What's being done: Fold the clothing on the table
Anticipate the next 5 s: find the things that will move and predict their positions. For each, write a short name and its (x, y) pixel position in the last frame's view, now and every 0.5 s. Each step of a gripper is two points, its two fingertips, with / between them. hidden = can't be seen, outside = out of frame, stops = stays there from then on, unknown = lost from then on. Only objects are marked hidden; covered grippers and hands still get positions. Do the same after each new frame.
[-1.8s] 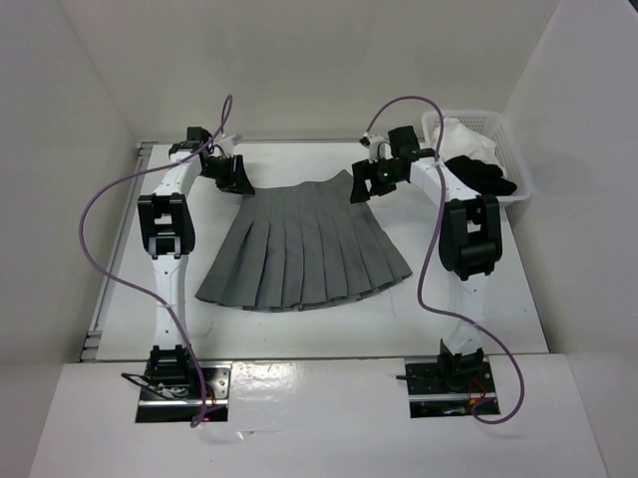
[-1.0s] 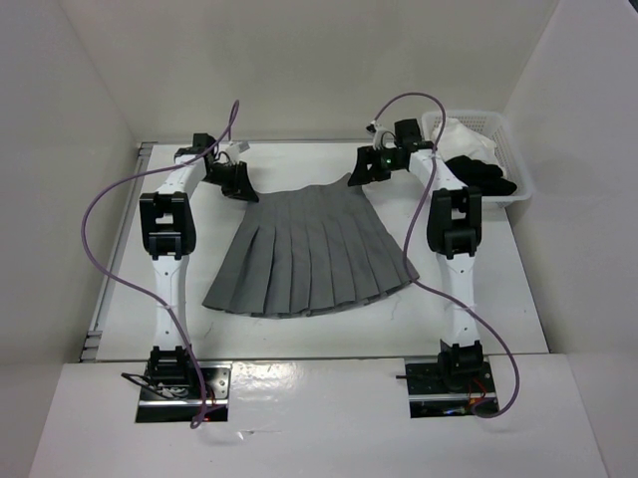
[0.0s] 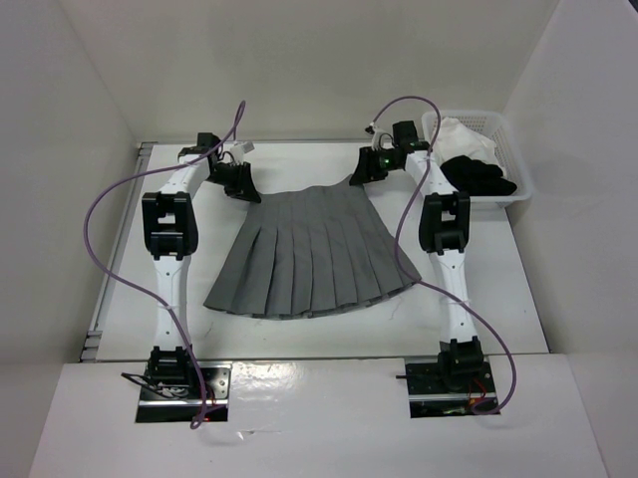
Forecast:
grey pleated skirt: (311, 255) (313, 255) (305, 237) (297, 218) (296, 213) (295, 209) (291, 216) (313, 259) (312, 246) (314, 254) (344, 271)
robot's left gripper: (259, 202)/(261, 202) (262, 202)/(264, 202) (262, 194)/(262, 194) (259, 157)/(259, 157) (252, 151)/(252, 151) (250, 129)/(250, 129) (245, 144)/(245, 144) (235, 231)/(235, 231) (239, 217)/(239, 217) (216, 197)/(216, 197) (207, 236)/(207, 236)
robot's right gripper: (349, 183)/(357, 182) (349, 183)/(353, 182) (351, 184)/(351, 184) (352, 142)/(352, 142) (347, 144)/(347, 144) (351, 161)/(351, 161) (366, 157)/(366, 157) (386, 202)/(386, 202) (393, 207)/(393, 207) (402, 179)/(402, 179) (415, 208)/(415, 208)

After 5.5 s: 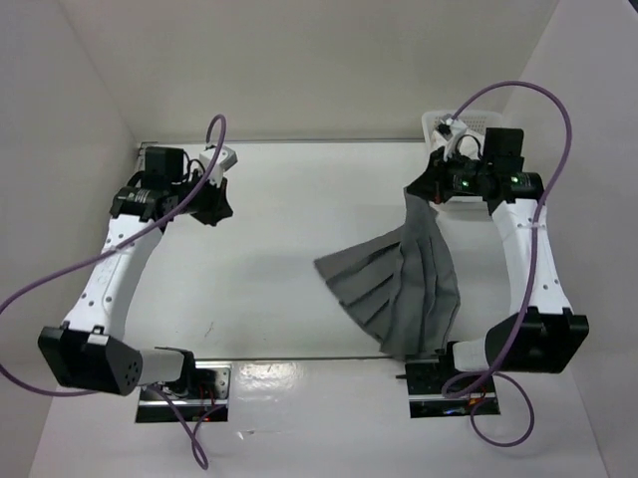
grey pleated skirt: (401, 284) (403, 273) (407, 278) (409, 280) (405, 279) (374, 274) (353, 268) (348, 267) (354, 272) (358, 276) (353, 282)
robot's left gripper: (233, 212)/(233, 212) (269, 219)/(282, 227) (344, 238)/(355, 252) (340, 237)/(354, 254) (351, 249)/(351, 249) (279, 262)/(279, 262) (246, 253)/(246, 253) (236, 255)/(263, 267) (290, 198)/(306, 207) (327, 217)/(338, 229) (311, 235)/(323, 243)
robot's right gripper: (408, 188)/(408, 188) (405, 191)/(405, 191) (429, 209)/(429, 209) (440, 211)/(440, 211) (438, 211)/(438, 211) (435, 205)/(435, 205) (402, 187)/(402, 187) (395, 187)/(395, 187) (407, 200)/(407, 200) (410, 205)/(410, 205) (412, 206)/(412, 206)

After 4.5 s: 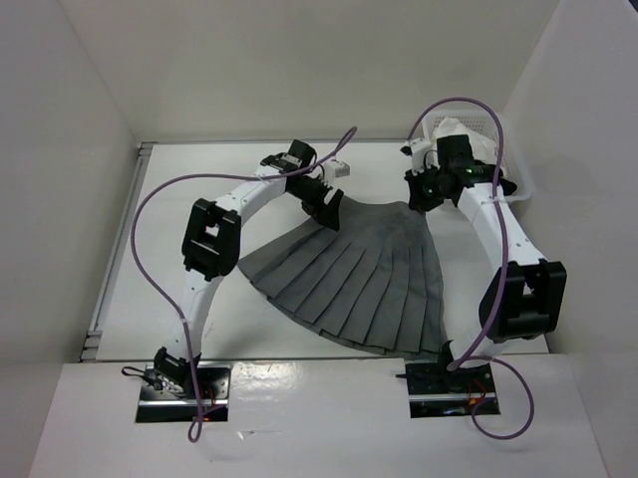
grey pleated skirt: (358, 276) (353, 282) (341, 289) (332, 290) (331, 289) (331, 289) (331, 289) (332, 288) (324, 281) (312, 268) (310, 252)
robot's left gripper: (327, 217)/(338, 229) (311, 235)/(323, 243) (273, 256)/(285, 261) (264, 250)/(283, 256) (271, 212)/(292, 218) (274, 220)/(289, 223) (284, 223)/(294, 225) (287, 228)/(287, 228) (272, 220)/(272, 220) (270, 206)/(270, 206) (264, 186)/(264, 186)
robot's right gripper: (410, 205)/(410, 205) (412, 206)/(412, 206) (402, 213)/(402, 213) (375, 208)/(375, 208) (376, 208)/(376, 208) (377, 211)/(377, 211) (377, 211)/(377, 211) (378, 208)/(378, 208) (370, 206)/(370, 206) (365, 191)/(365, 191) (363, 179)/(363, 179)

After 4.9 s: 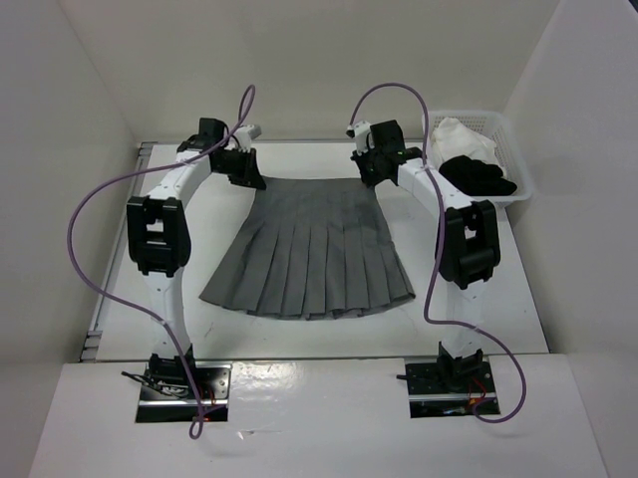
grey pleated skirt: (310, 253) (307, 246) (302, 256) (303, 268) (302, 252) (302, 240) (301, 260) (294, 294) (294, 260) (293, 245) (286, 278)
robot's left gripper: (265, 187)/(265, 187) (253, 185)/(253, 185) (247, 198)/(247, 198) (245, 211)/(245, 211) (245, 180)/(245, 180) (242, 179)/(242, 179) (236, 207)/(236, 207) (236, 236)/(236, 236) (242, 188)/(242, 188) (239, 172)/(239, 172) (216, 223)/(223, 230)
robot's right gripper: (363, 180)/(363, 180) (362, 168)/(362, 168) (363, 195)/(363, 195) (364, 205)/(364, 205) (365, 175)/(365, 175) (357, 168)/(357, 168) (356, 201)/(356, 201) (353, 244)/(353, 244) (356, 185)/(356, 185) (352, 166)/(352, 166) (351, 244)/(359, 217)

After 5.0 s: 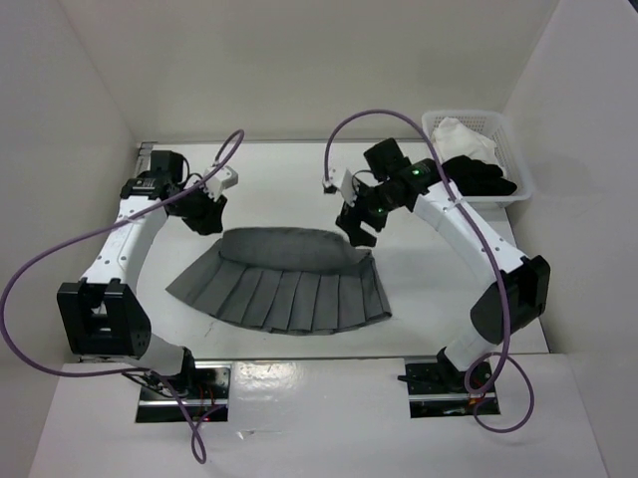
grey pleated skirt: (285, 281) (283, 289) (283, 289) (283, 289) (285, 288) (288, 272) (292, 255) (294, 247) stops
robot's left gripper: (216, 223)/(223, 230) (204, 233)/(221, 248) (205, 239)/(226, 254) (203, 254)/(226, 268) (217, 263)/(241, 277) (221, 265)/(244, 279) (222, 247)/(246, 261) (225, 232)/(249, 245) (205, 215)/(230, 227) (209, 217)/(228, 228) (216, 226)/(232, 234)
robot's right gripper: (351, 245)/(359, 218) (354, 281)/(358, 254) (346, 278)/(358, 254) (344, 291)/(358, 268) (345, 288)/(363, 266) (349, 281)/(368, 258) (364, 247)/(387, 228) (374, 229)/(397, 209) (393, 219)/(418, 198) (404, 237)/(428, 220) (407, 239)/(431, 224)

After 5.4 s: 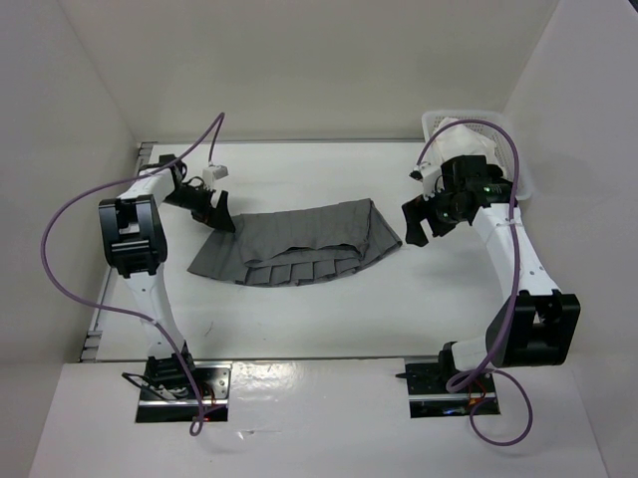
robot's left gripper: (222, 223)/(235, 230) (228, 224)/(240, 230) (241, 234)/(244, 235) (240, 244)/(240, 244) (225, 250)/(225, 250) stops
robot's right gripper: (407, 240)/(430, 225) (406, 240)/(429, 225) (406, 240)/(428, 225) (403, 242)/(422, 229) (386, 250)/(400, 243) (377, 235)/(392, 227) (373, 227)/(386, 220) (366, 231)/(375, 225) (354, 235)/(361, 230) (350, 235)/(356, 232) (351, 236)/(355, 234)

